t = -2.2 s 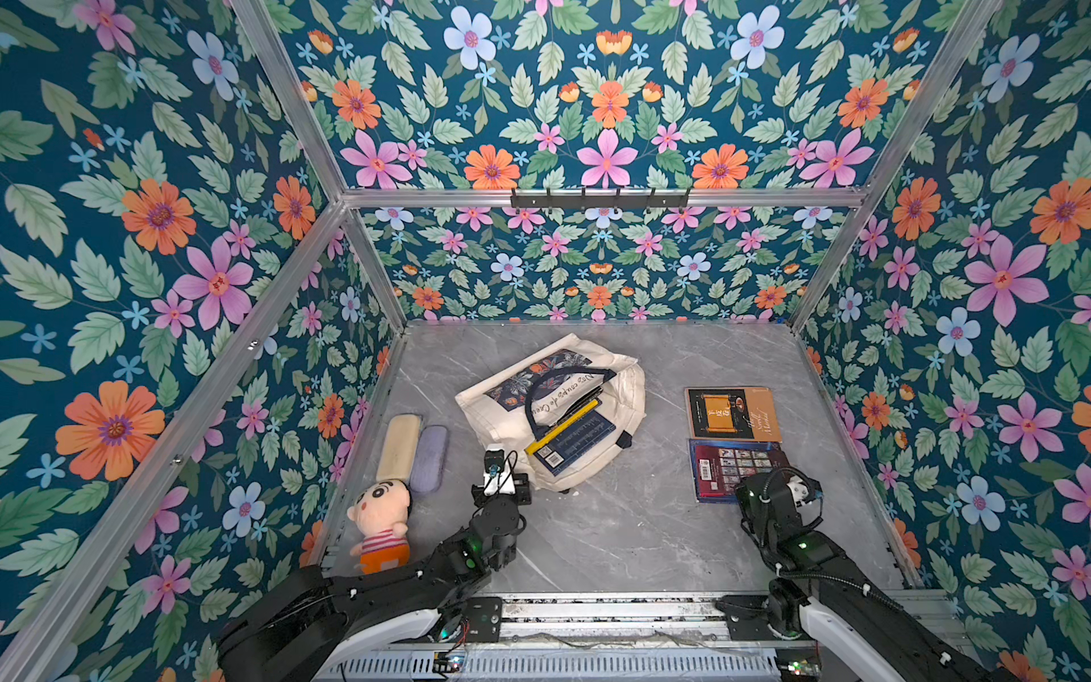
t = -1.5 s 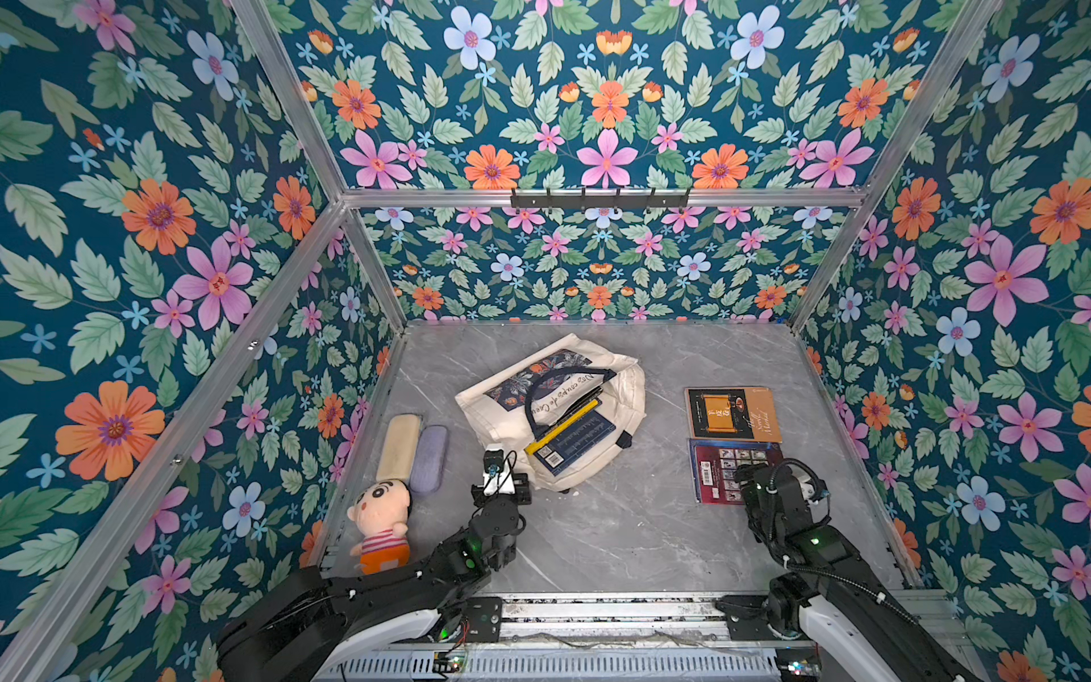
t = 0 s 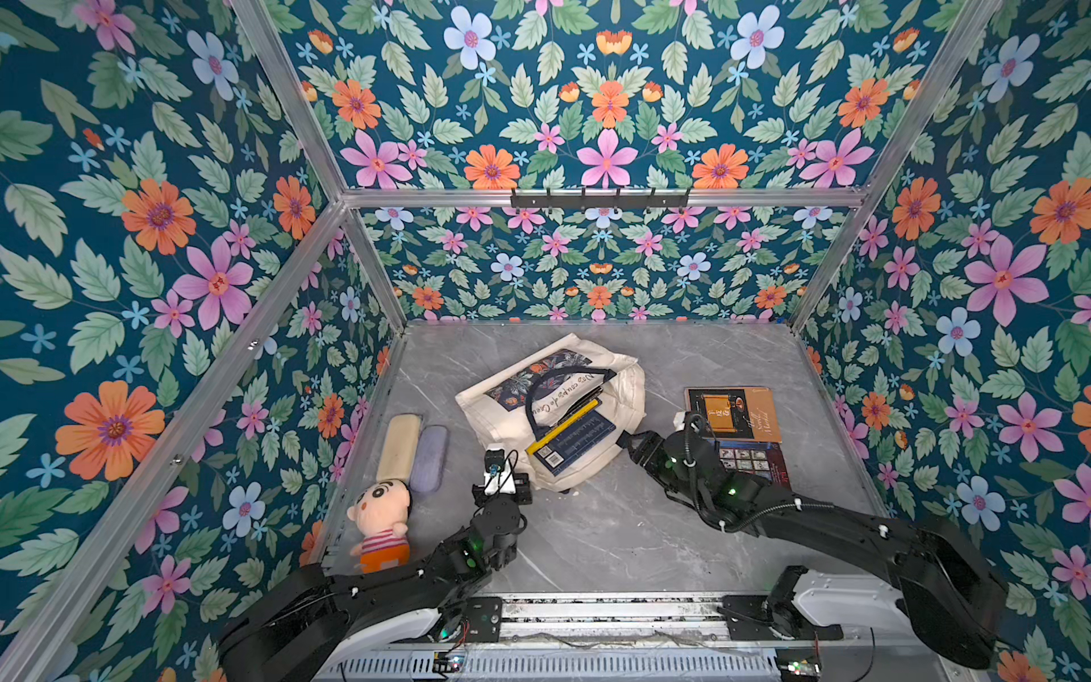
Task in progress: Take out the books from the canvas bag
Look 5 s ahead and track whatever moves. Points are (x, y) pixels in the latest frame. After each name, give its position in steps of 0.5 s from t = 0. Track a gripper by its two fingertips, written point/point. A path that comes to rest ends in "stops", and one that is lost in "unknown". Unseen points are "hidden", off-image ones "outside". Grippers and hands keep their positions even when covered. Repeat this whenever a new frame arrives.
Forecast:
dark blue book: (566, 433) (566, 433) (565, 432) (562, 430) (565, 432) (593, 425) (654, 412) (726, 410) stops
right gripper: (620, 435)/(627, 448) (596, 436)/(602, 449) (580, 437)/(584, 449) (575, 439)/(579, 447) (580, 440)/(583, 447) (605, 429)/(606, 436) (661, 422)/(663, 429) (725, 421)/(727, 428) (737, 424)/(739, 431) stops

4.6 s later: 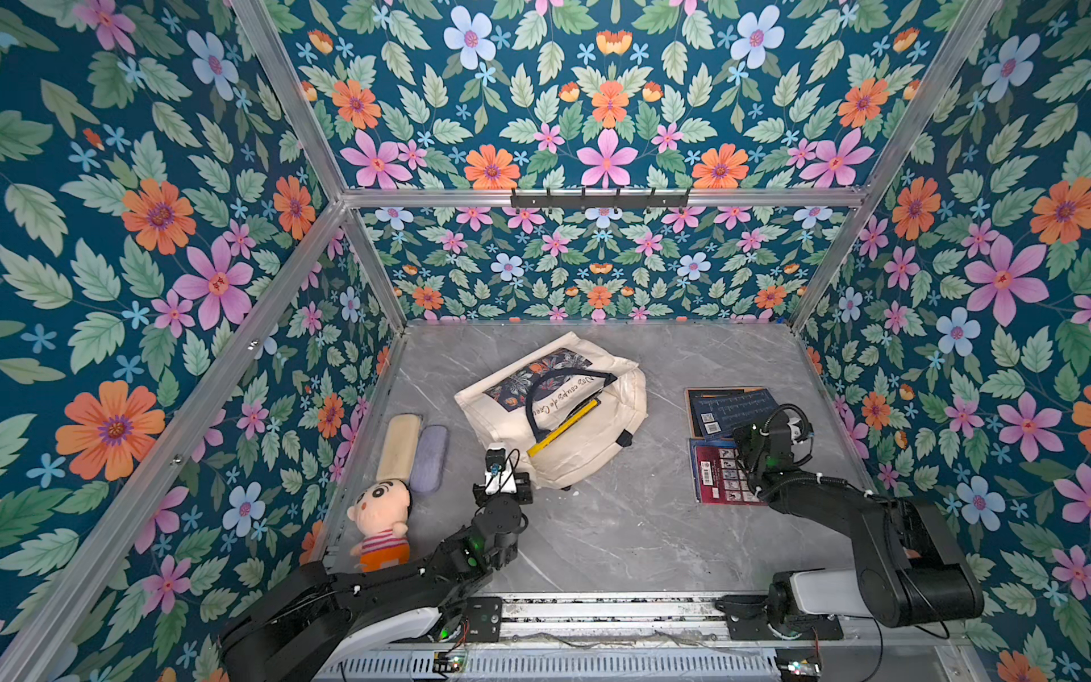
right gripper: (736, 428)/(738, 435) (734, 425)/(737, 433) (732, 422)/(735, 432) (733, 419)/(736, 431) (689, 417)/(694, 432) (626, 419)/(633, 434) (572, 425)/(581, 437) (538, 429)/(547, 439) (537, 426)/(545, 436) (541, 419)/(548, 429) (544, 414)/(549, 422)

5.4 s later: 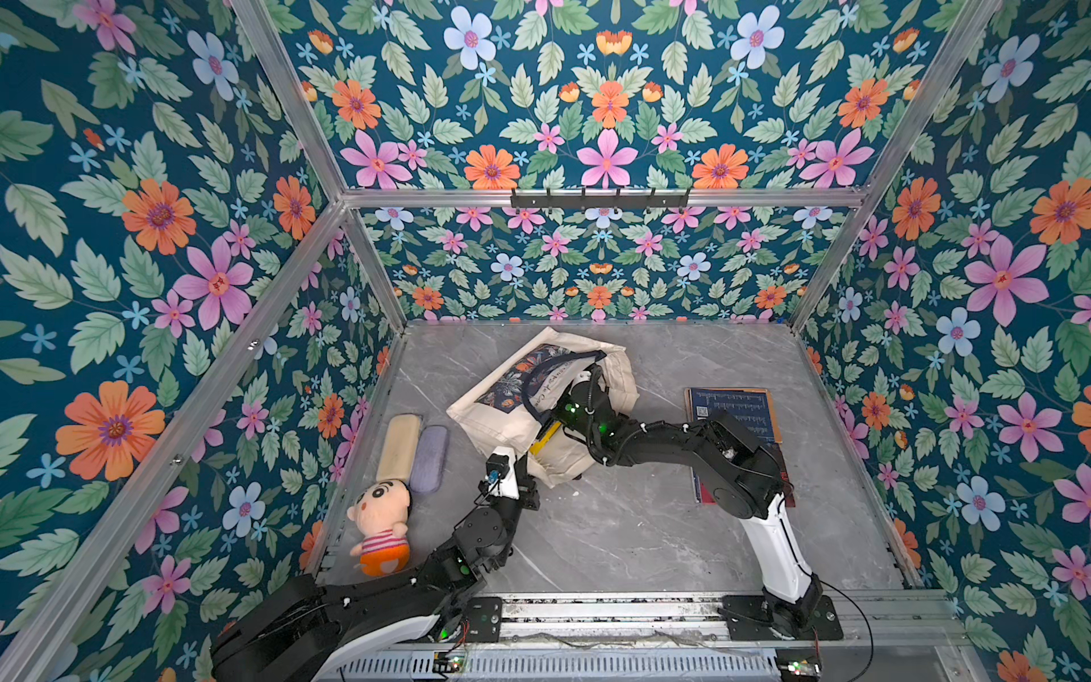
dark blue book: (540, 399) (544, 404) (543, 405) (543, 404) (563, 413) (615, 417) (689, 430) (736, 456) (742, 470) stops
right gripper: (545, 413)/(549, 418) (559, 408)/(562, 415) (565, 406)/(567, 413) (564, 406)/(565, 413) (586, 410)/(588, 416) (642, 415)/(643, 422) (711, 434)/(711, 441) (750, 467)/(748, 474) (744, 491)/(744, 498) (739, 496)/(739, 503) (735, 497)/(736, 504)

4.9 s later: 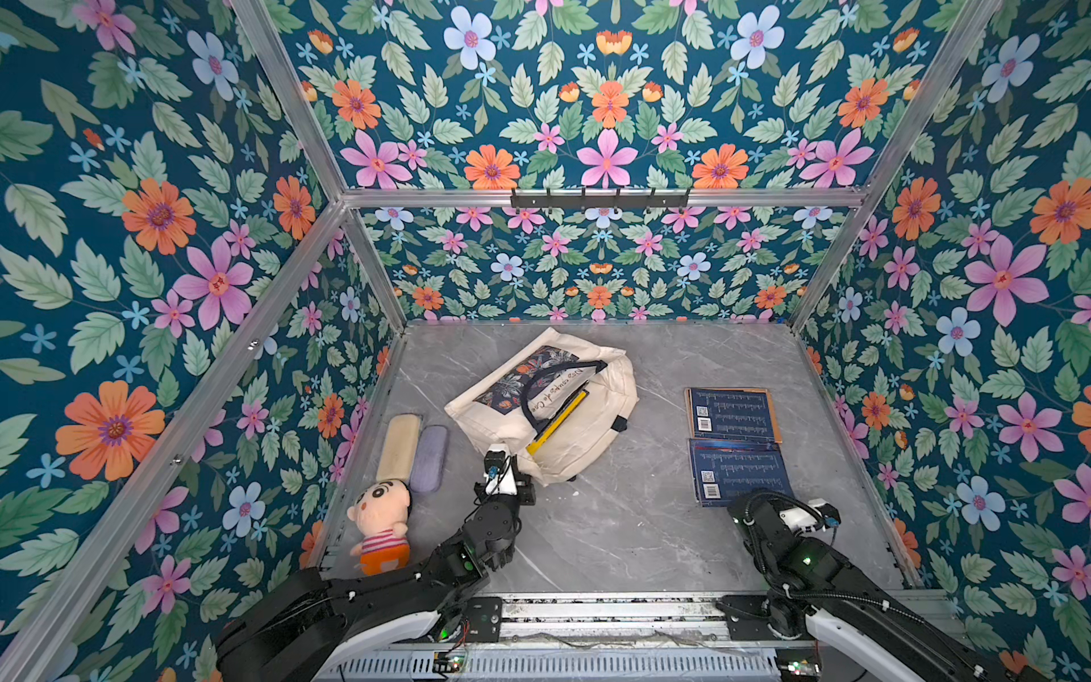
right gripper: (735, 498)/(736, 505) (735, 494)/(736, 503) (734, 480)/(736, 493) (730, 469)/(735, 484) (739, 470)/(744, 487) (693, 451)/(700, 470) (609, 427)/(617, 447) (565, 417)/(574, 435) (555, 415)/(563, 431) stops

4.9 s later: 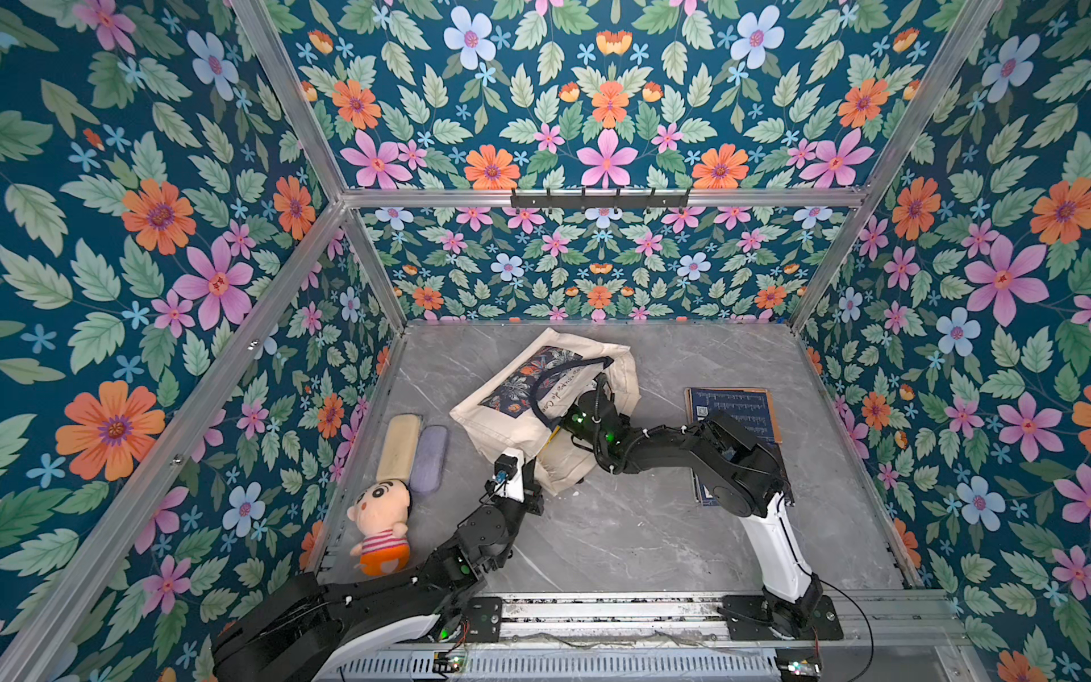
blue and green landscape book: (542, 402) (542, 404) (542, 404) (542, 404) (545, 407) (563, 423) (604, 412) (651, 404) (698, 397) (738, 392) (736, 401)
right gripper: (549, 414)/(556, 428) (555, 414)/(560, 427) (555, 416)/(560, 427) (552, 419)/(556, 427) (557, 421)/(559, 428) (581, 421)/(583, 428) (624, 418)/(626, 423) (667, 411)/(668, 417) (709, 404)/(709, 410) (745, 399)/(745, 406) (743, 411)/(743, 418)

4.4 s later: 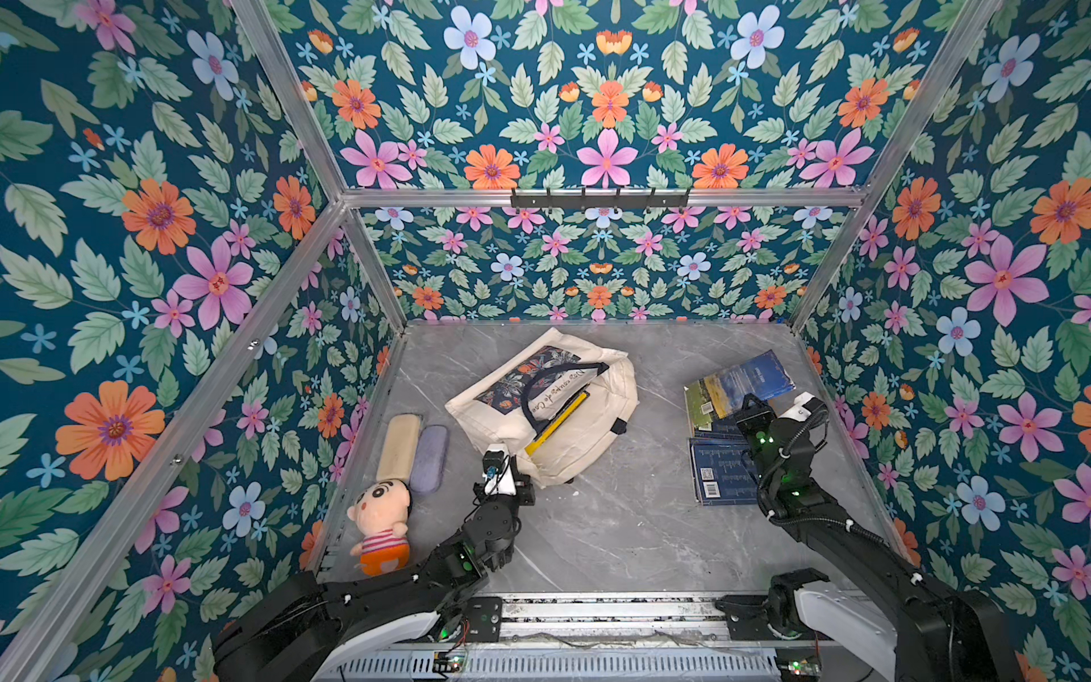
blue and green landscape book: (738, 390) (736, 400) (734, 409) stops
right gripper: (745, 397)/(745, 404) (743, 409)/(744, 416) (741, 421)/(742, 428) (741, 423)/(743, 432) (742, 418)/(745, 431) (743, 413)/(747, 430) (677, 436)/(683, 459) (626, 450)/(631, 484) (584, 449)/(591, 484) (564, 441)/(571, 472) (554, 428)/(561, 451)

